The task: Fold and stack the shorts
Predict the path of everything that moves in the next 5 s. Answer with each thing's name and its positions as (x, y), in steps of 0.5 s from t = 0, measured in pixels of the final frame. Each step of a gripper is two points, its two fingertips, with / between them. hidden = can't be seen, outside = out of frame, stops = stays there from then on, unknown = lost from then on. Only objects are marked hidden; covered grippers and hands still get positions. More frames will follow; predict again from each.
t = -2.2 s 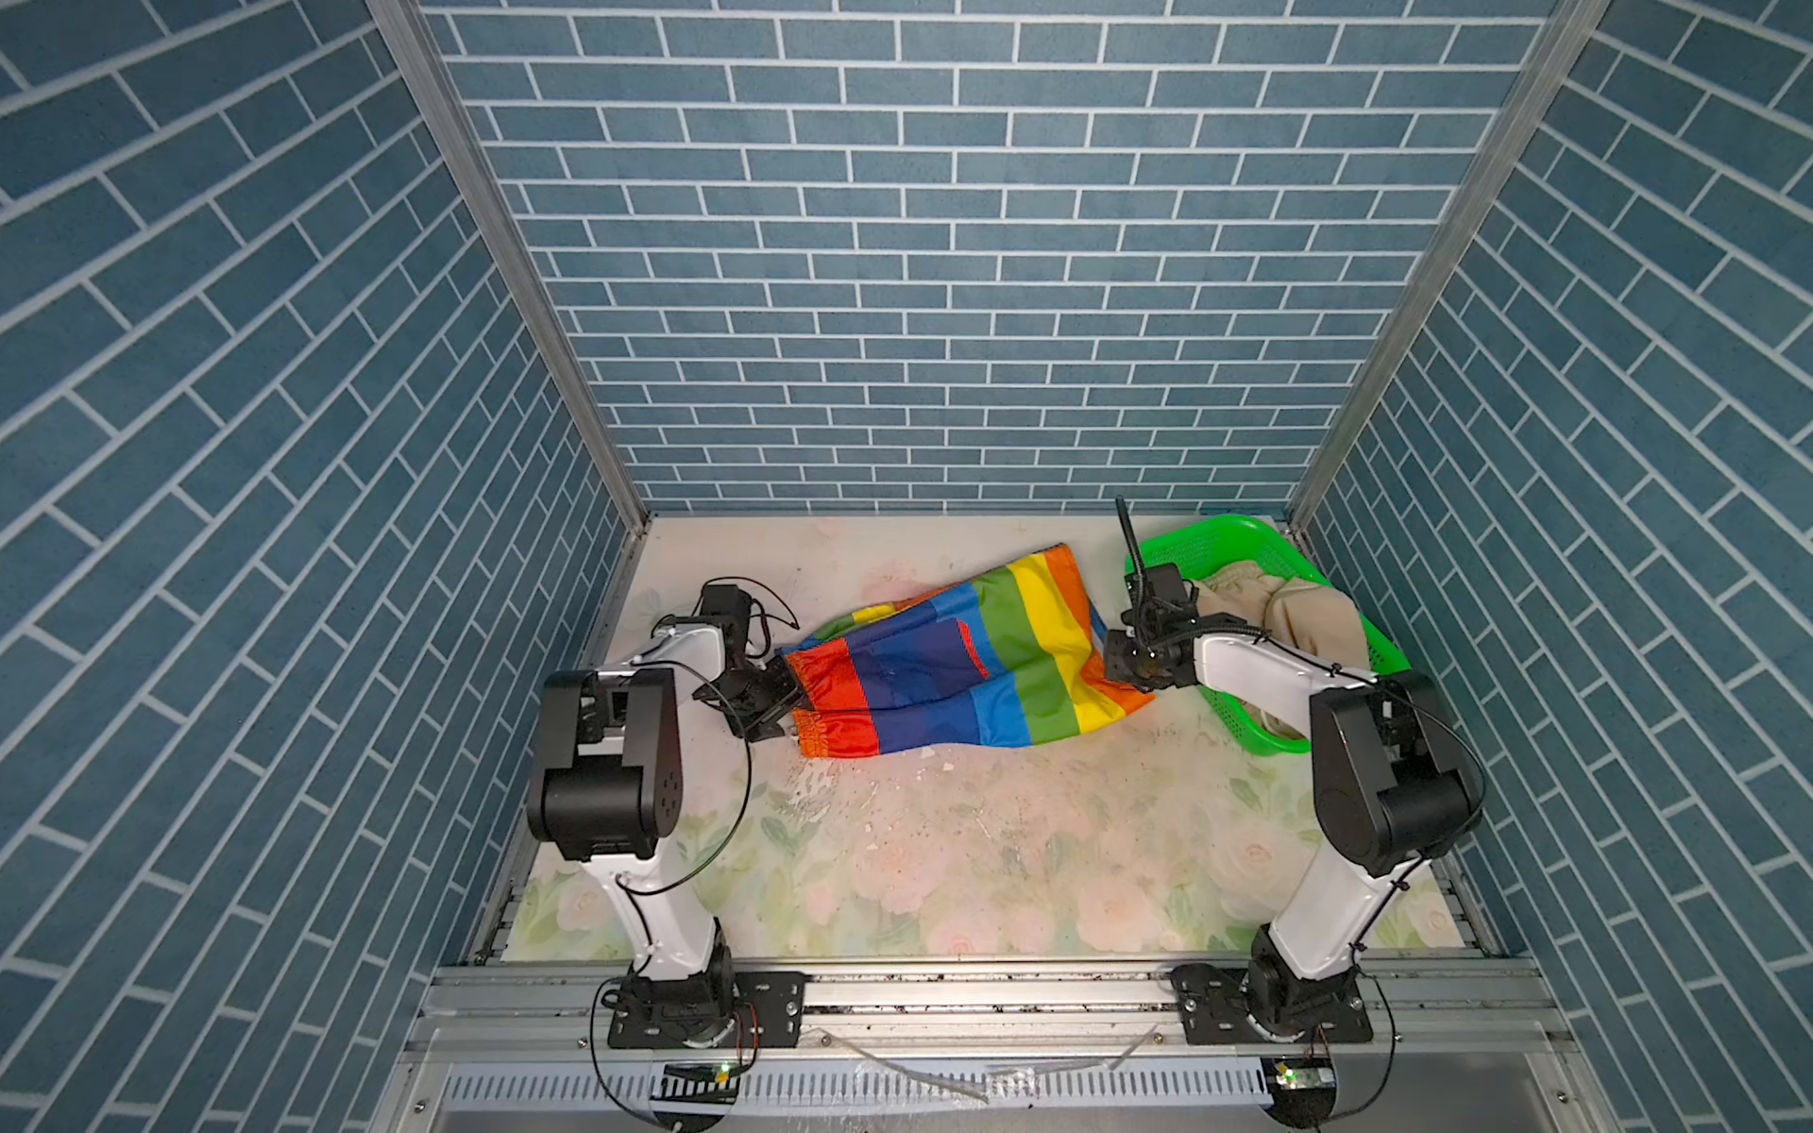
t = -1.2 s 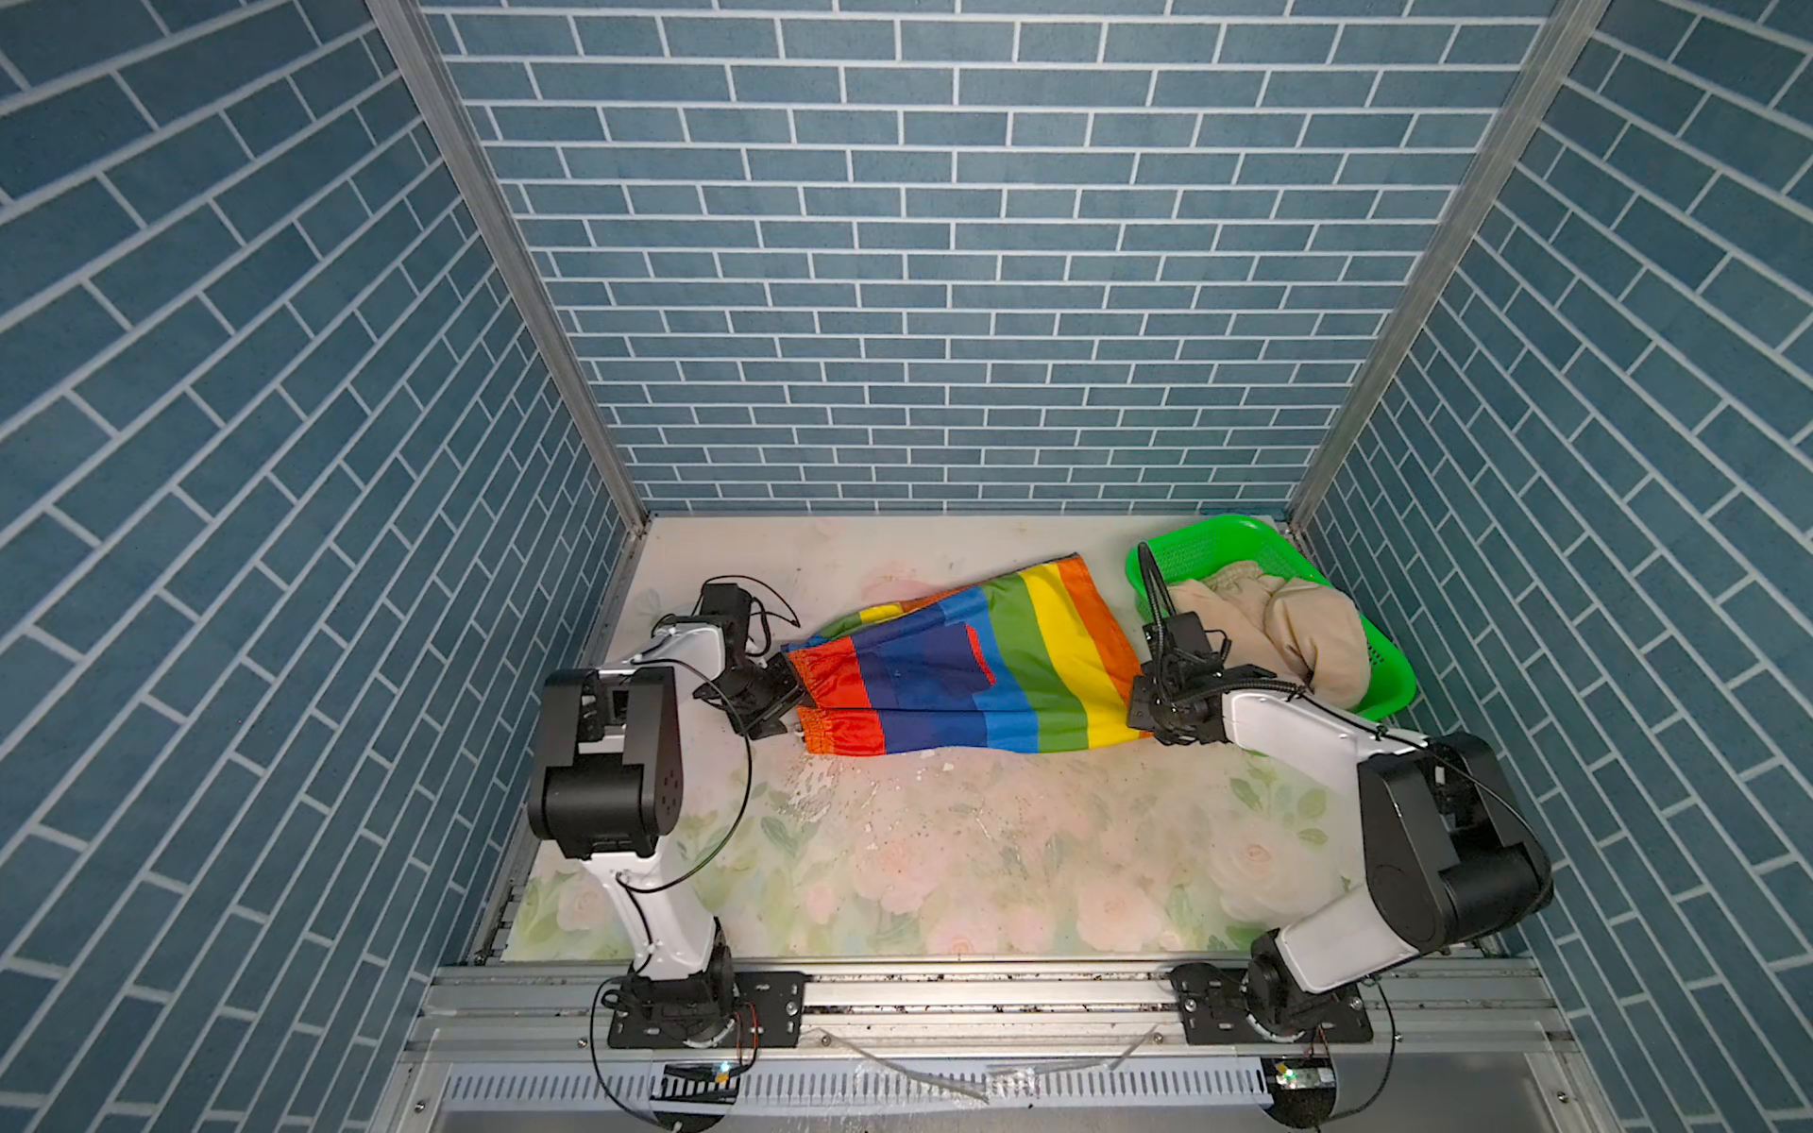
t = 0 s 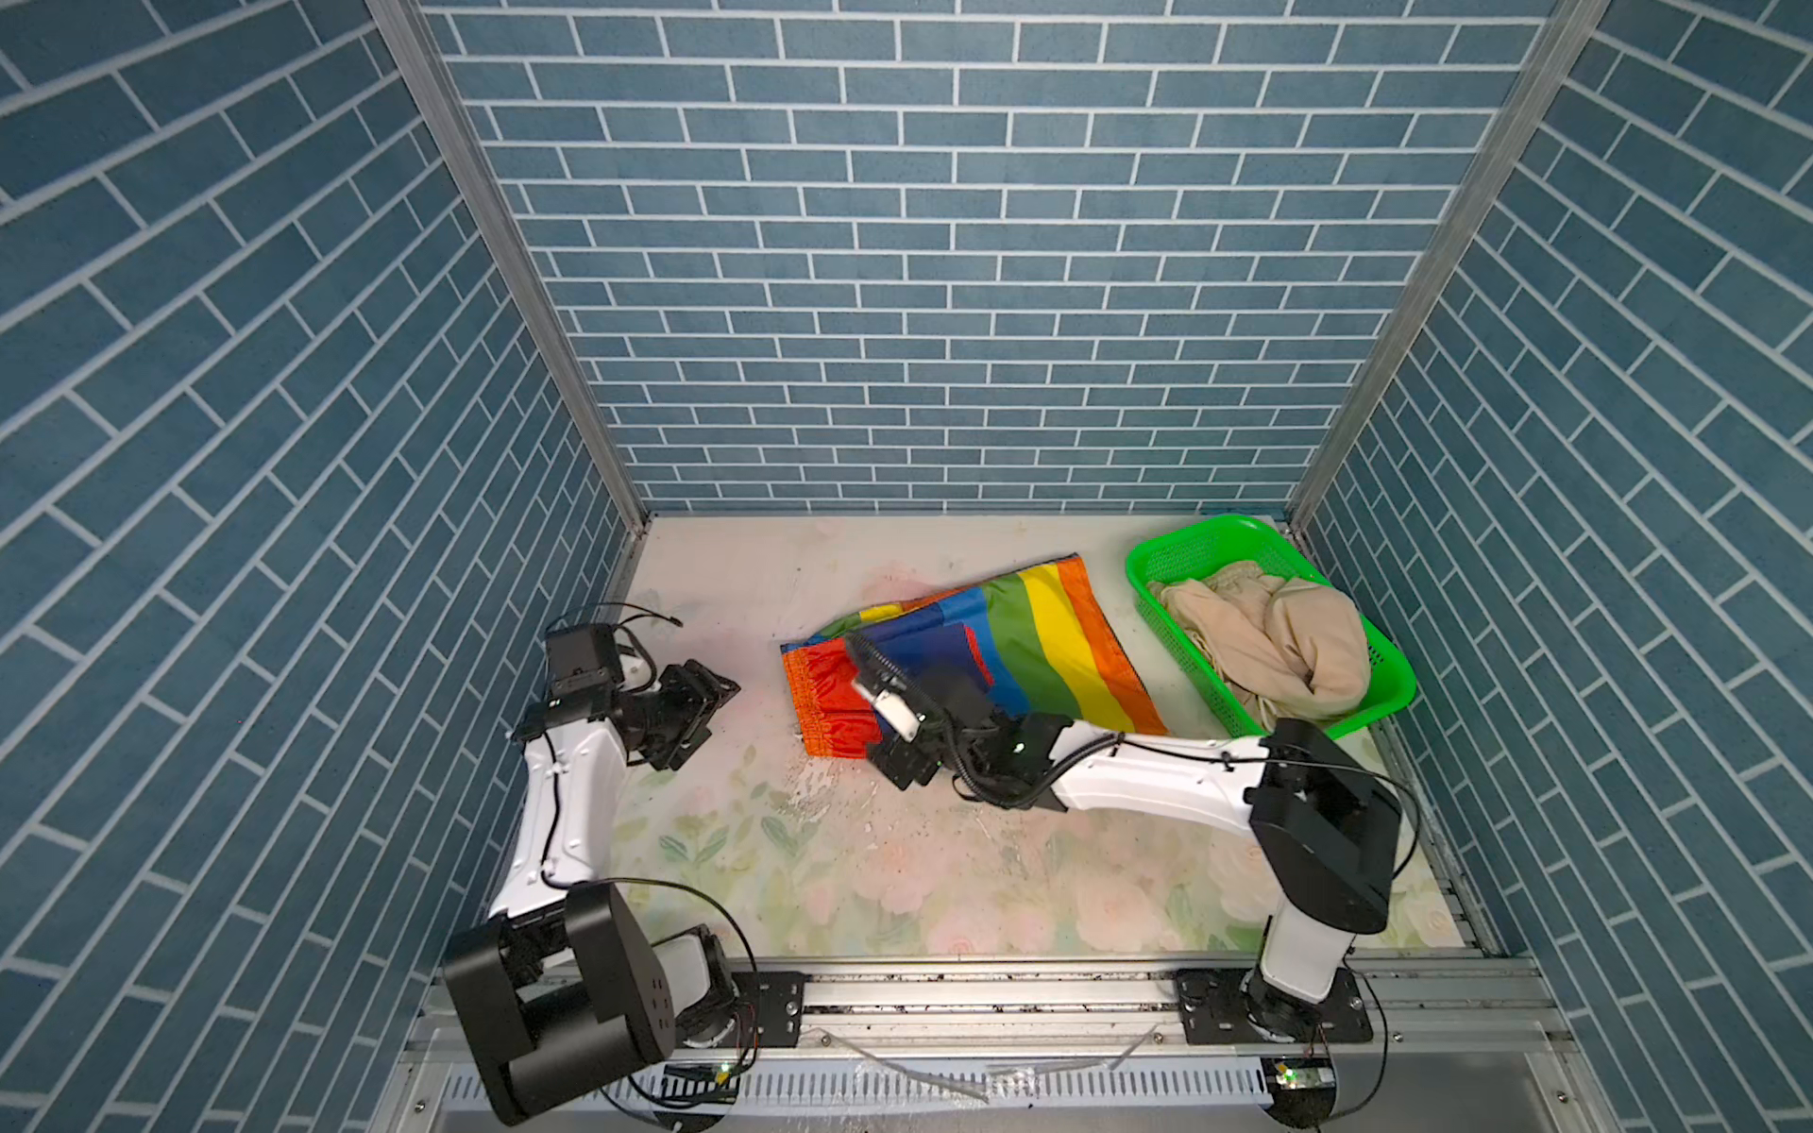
rainbow striped shorts: (977, 668) (977, 668) (978, 665) (980, 652) (980, 655) (982, 659) (963, 683) (941, 702) (921, 715) (916, 724) (909, 730)
robot's left gripper: (713, 728)/(739, 687) (709, 747)/(722, 699) (710, 756)/(726, 706) (768, 745)/(797, 689) (792, 717)/(819, 664) (846, 704)/(853, 691) (828, 712)/(831, 708) (782, 715)/(786, 712) (760, 713)/(764, 711) (754, 747)/(758, 744) (751, 771)/(755, 768)
robot's right gripper: (869, 741)/(910, 687) (810, 786)/(825, 719) (813, 739)/(818, 719) (819, 716)/(821, 712) (819, 711)/(821, 708) (830, 724)/(832, 721) (874, 692)/(893, 678) (907, 730)/(907, 730) (865, 697)/(865, 697) (837, 680)/(838, 680) (834, 659)/(834, 659)

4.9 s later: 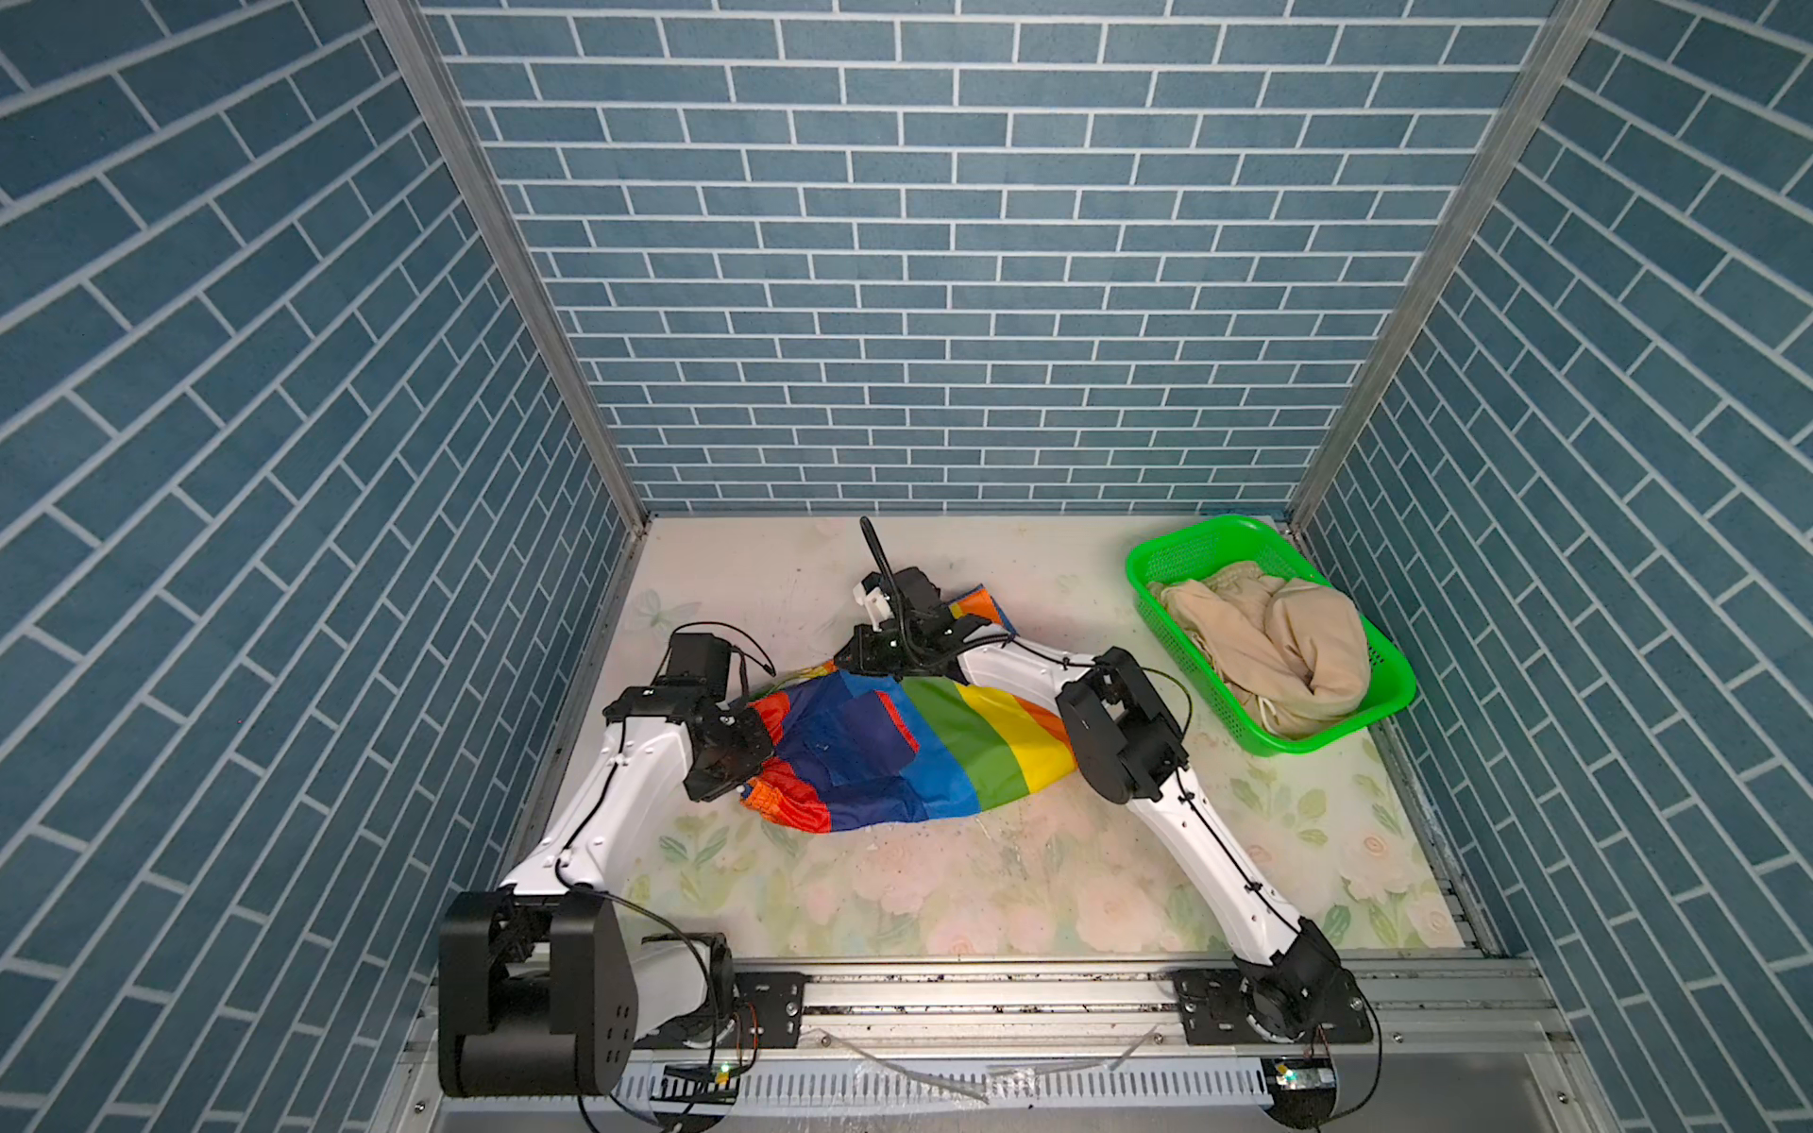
rainbow striped shorts: (912, 728) (900, 732) (900, 725) (916, 729) (936, 736) (941, 736) (955, 734) (969, 725) (971, 730) (979, 729) (989, 733)
robot's left gripper: (754, 771)/(758, 769) (722, 680)/(727, 678) (761, 654)/(766, 653) (813, 645)/(818, 646) (861, 673)/(866, 674) (861, 680)/(866, 681) (884, 657)/(889, 658) (943, 660)/(952, 664) (983, 718)/(998, 721) (1010, 734)/(1049, 734) (1043, 690)/(1086, 676)
robot's right gripper: (835, 660)/(835, 660) (887, 673)/(888, 673) (912, 773)/(912, 773) (952, 808)/(953, 808) (992, 829)/(993, 829) (1038, 812)/(1039, 812) (1047, 809)/(1048, 809) (1041, 805)/(1042, 805) (1041, 805)/(1041, 805) (1052, 809)/(1052, 809) (1095, 814)/(1099, 816)

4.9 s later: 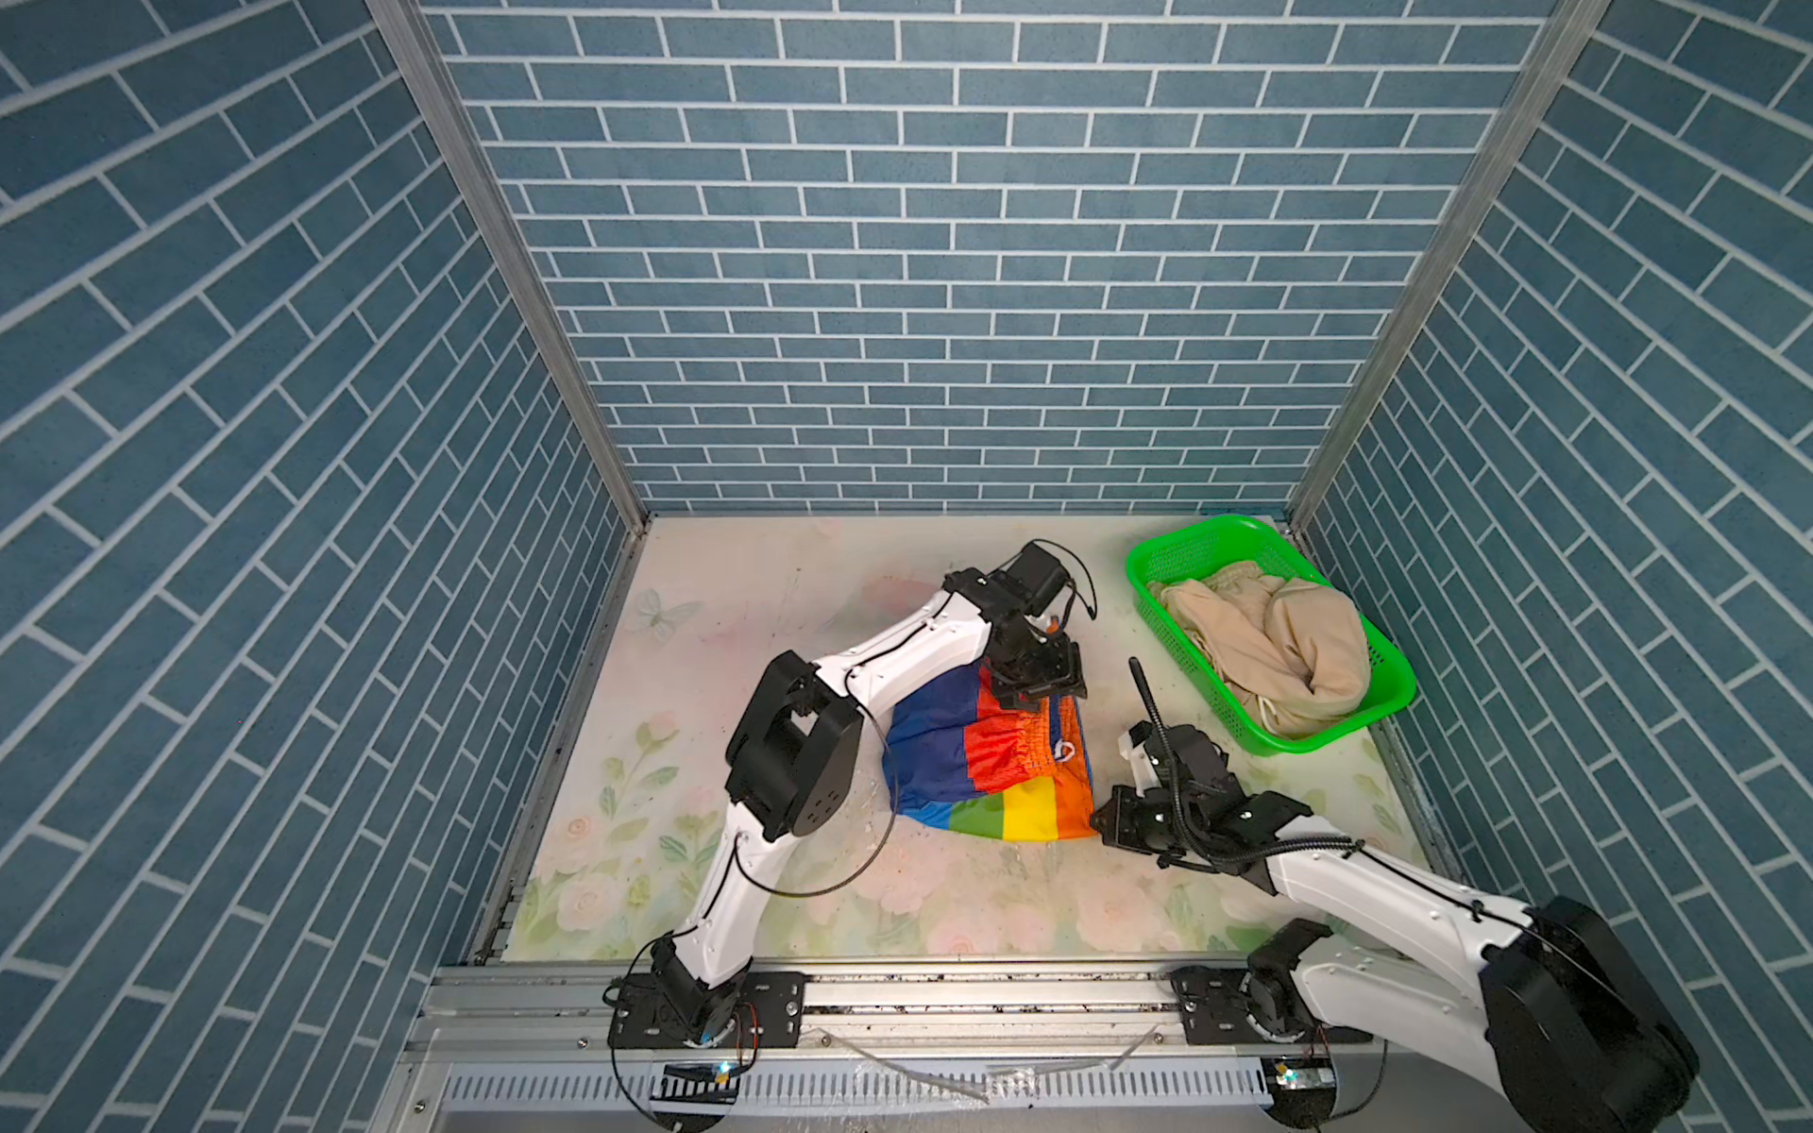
rainbow striped shorts: (989, 734) (994, 728) (995, 727) (1007, 716) stops
robot's left gripper: (1041, 706)/(1084, 694) (975, 687)/(1015, 670) (958, 746)/(996, 732) (947, 775)/(984, 761) (963, 769)/(994, 755) (954, 759)/(990, 743) (915, 649)/(934, 639) (936, 637)/(944, 632) stops
robot's right gripper: (1092, 821)/(1093, 821) (1049, 742)/(1096, 756) (1032, 731)/(1068, 754) (1047, 699)/(1049, 700) (1072, 717)/(1076, 718) (1075, 695)/(1108, 700) (1007, 706)/(1026, 700) (961, 766)/(962, 765) (976, 799)/(977, 798) (961, 789)/(962, 789) (946, 822)/(947, 822)

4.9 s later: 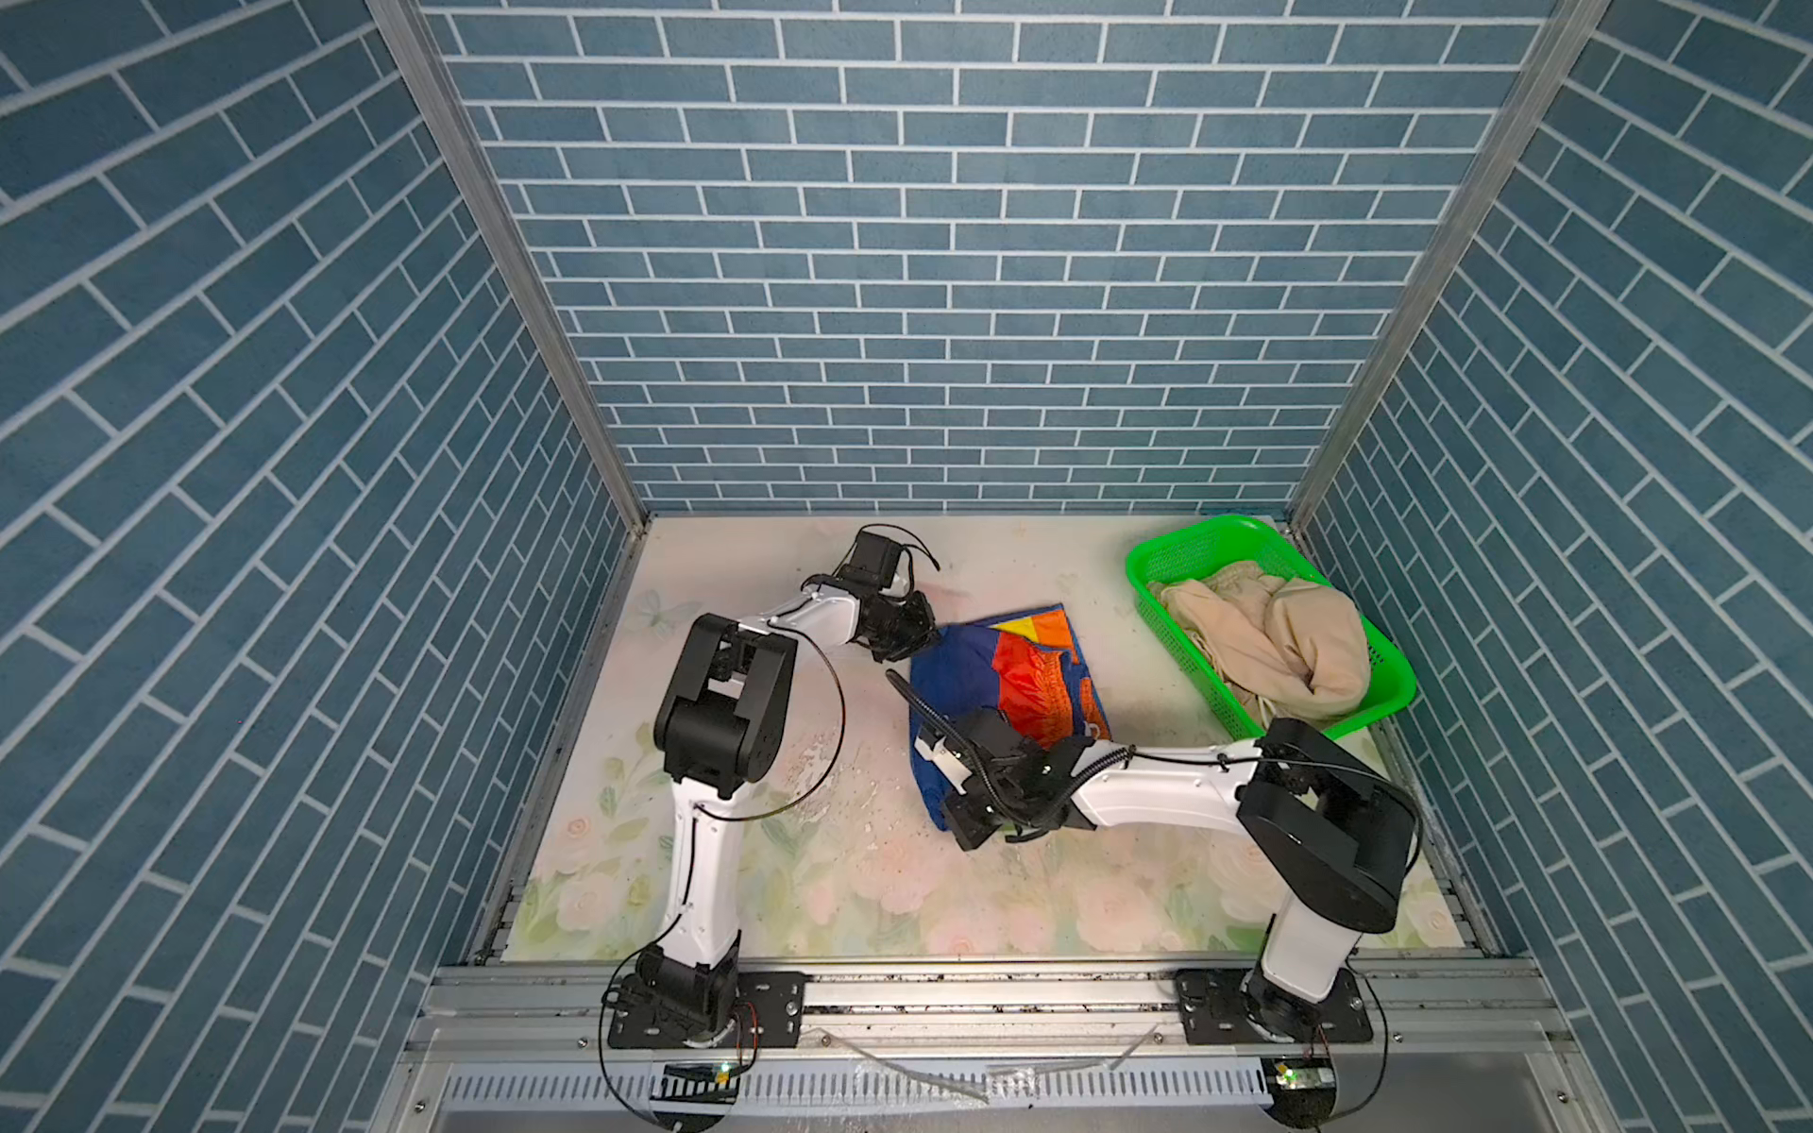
rainbow striped shorts: (1011, 722) (1011, 722) (1011, 722) (1003, 718) (962, 694) (920, 671) (836, 632) (772, 607) stops
robot's left gripper: (931, 643)/(940, 638) (934, 645)/(942, 640) (913, 611)/(941, 596) (878, 703)/(909, 689) (904, 727)/(930, 714) (920, 699)/(921, 699) (742, 600)/(743, 600) (683, 581)/(684, 581) (666, 590)/(669, 588) (630, 604)/(664, 582) (682, 613)/(710, 596)
robot's right gripper: (944, 816)/(945, 816) (947, 837)/(948, 837) (965, 789)/(965, 788) (1108, 660)/(1116, 660) (1137, 678)/(1158, 685) (1136, 682)/(1157, 690) (1126, 696)/(1146, 704) (1125, 697)/(1144, 704) (1121, 703)/(1139, 710) stops

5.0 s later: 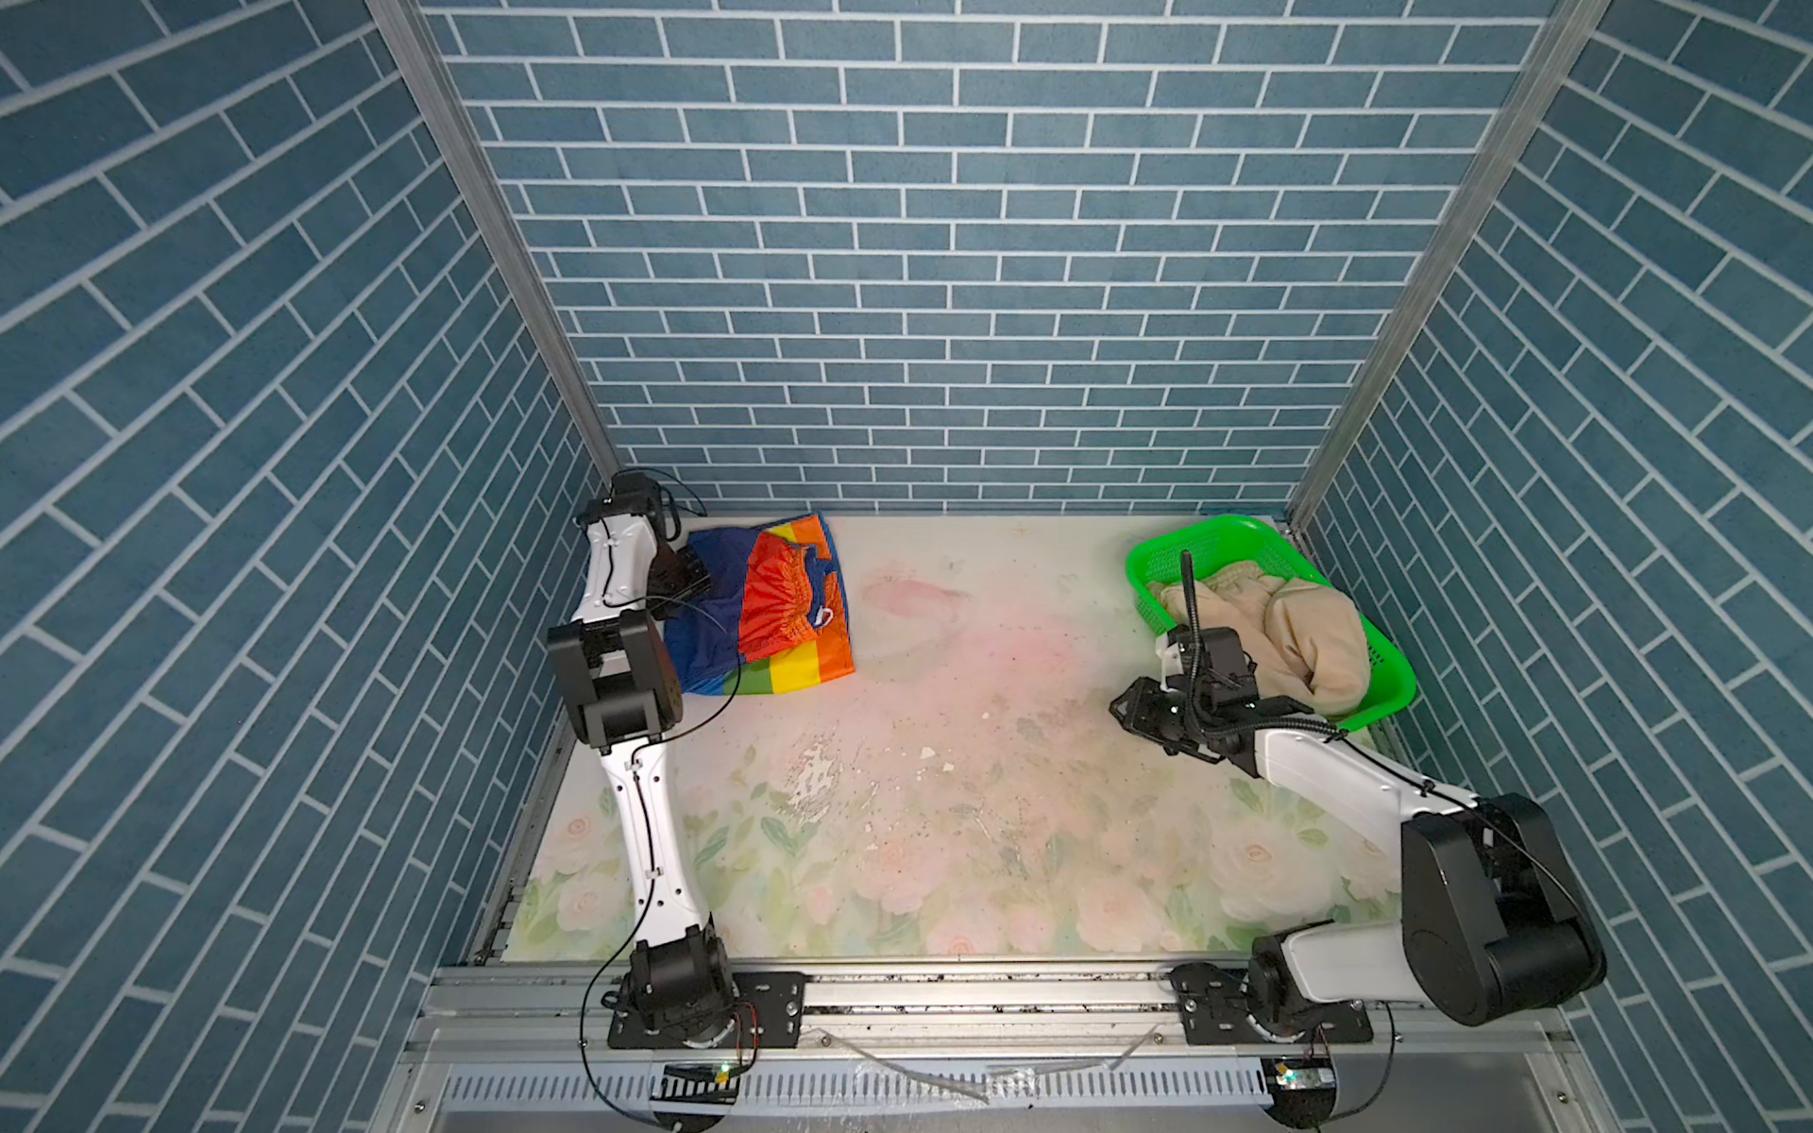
beige drawstring shorts: (1275, 640) (1275, 640) (1275, 640) (1275, 640) (1275, 640) (1275, 640) (1275, 640) (1273, 640) (1270, 640) (1259, 613) (1204, 552)
robot's left gripper: (682, 613)/(710, 596) (691, 613)/(693, 612) (677, 622)/(678, 622) (660, 649)/(695, 630) (687, 637)/(688, 636) (667, 635)/(668, 634) (652, 647)/(673, 621) (662, 628)/(692, 586) (740, 568)/(806, 540) (730, 581)/(794, 563) (754, 587)/(814, 569)
robot's right gripper: (1112, 706)/(1130, 715) (1113, 706)/(1131, 715) (1115, 705)/(1133, 713) (1118, 706)/(1136, 714) (1118, 709)/(1137, 717) (1120, 708)/(1139, 717) (1122, 707)/(1142, 716) (1191, 636)/(1257, 662) (1262, 666)/(1320, 704) (1258, 671)/(1258, 672) (1221, 425)/(1223, 425)

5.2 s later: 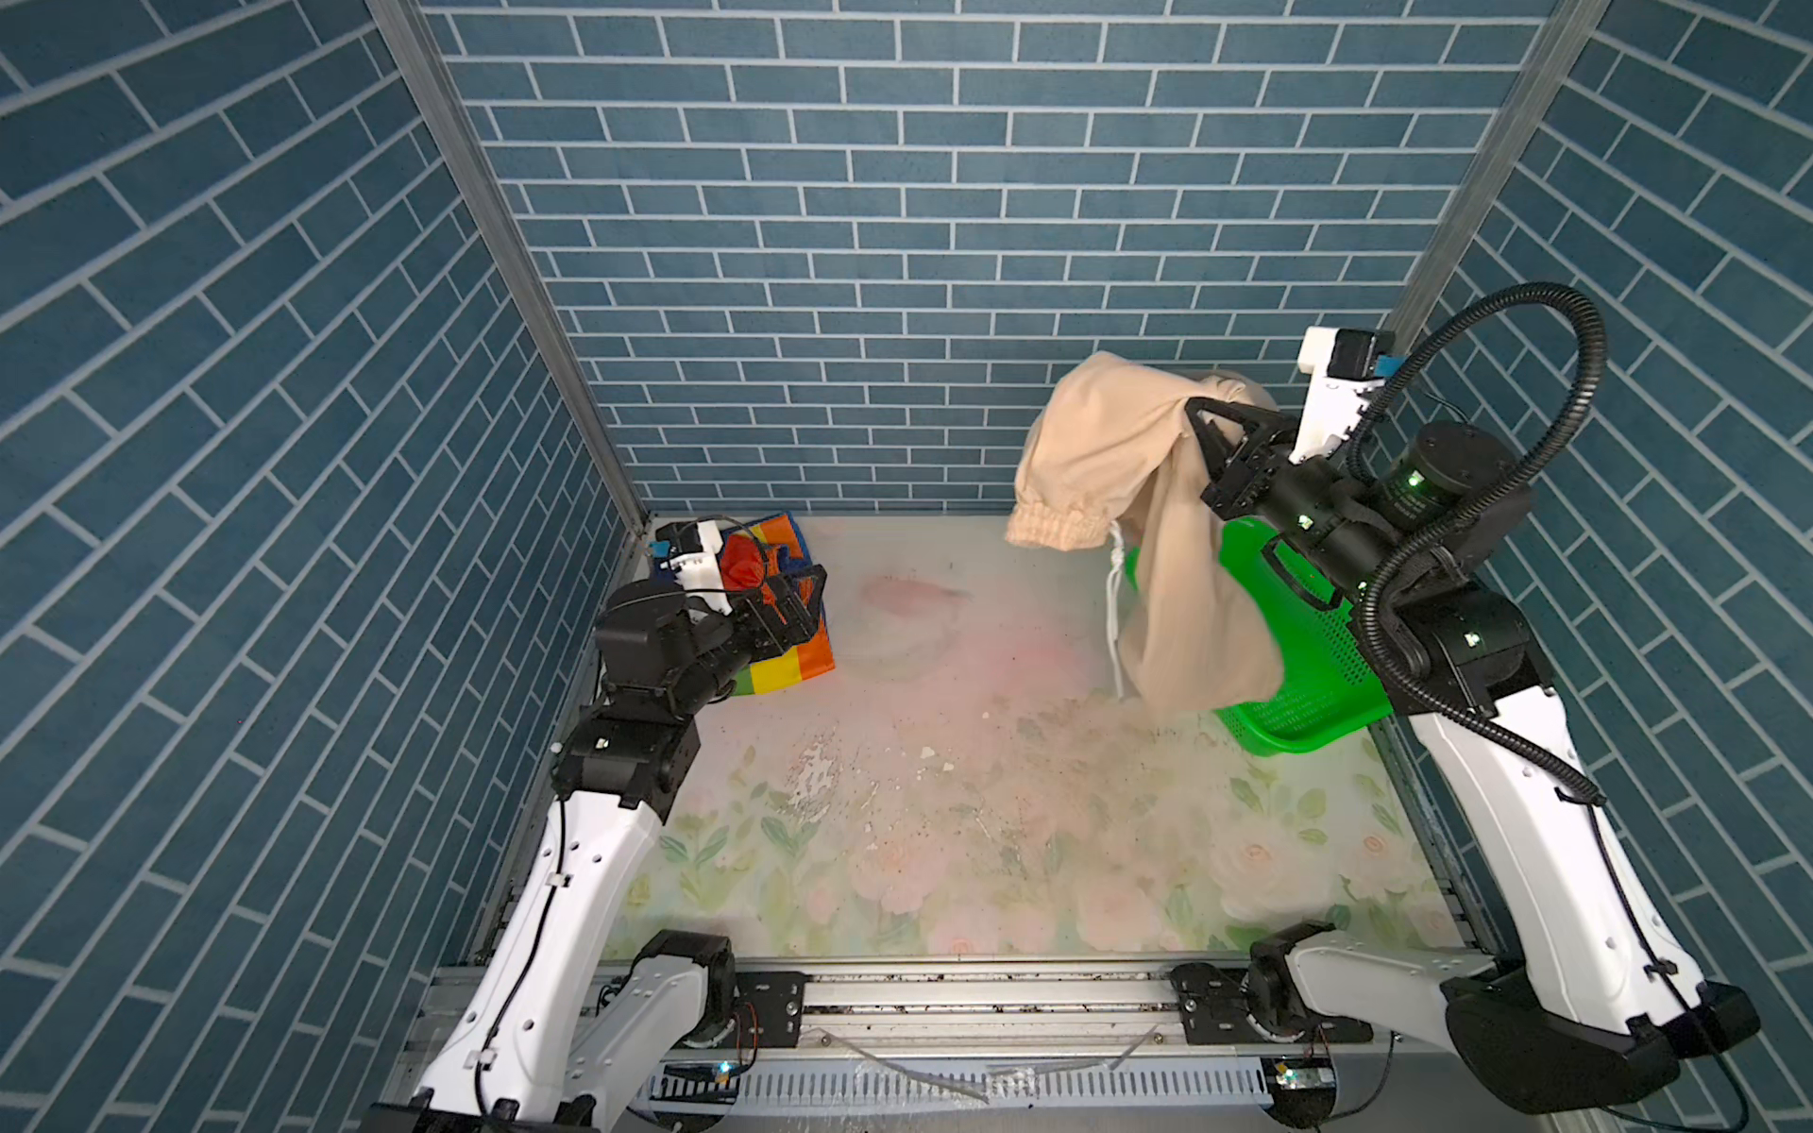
beige drawstring shorts: (1159, 518) (1119, 597) (1079, 675) (1074, 685) (1074, 685) (1035, 693) (998, 705) (1036, 715) (1042, 720) (1042, 722) (1034, 674)
robot's left gripper: (765, 591)/(822, 572) (773, 593)/(829, 576) (821, 637)/(864, 616) (896, 660)/(937, 643) (814, 659)/(860, 638) (819, 700)/(863, 678) (828, 707)/(870, 684) (899, 710)/(944, 695) (956, 701)/(996, 692) (985, 693)/(987, 693) (961, 582)/(962, 581)
robot's right gripper: (1189, 402)/(1190, 401) (1084, 507)/(1085, 507) (1031, 544)/(1060, 551) (997, 655)/(1043, 633) (985, 731)/(1037, 709) (971, 713)/(972, 713) (1063, 664)/(1063, 664) (1125, 760)/(1154, 769) (1083, 771)/(1118, 774) (1074, 807)/(1075, 807) (1106, 671)/(1107, 671)

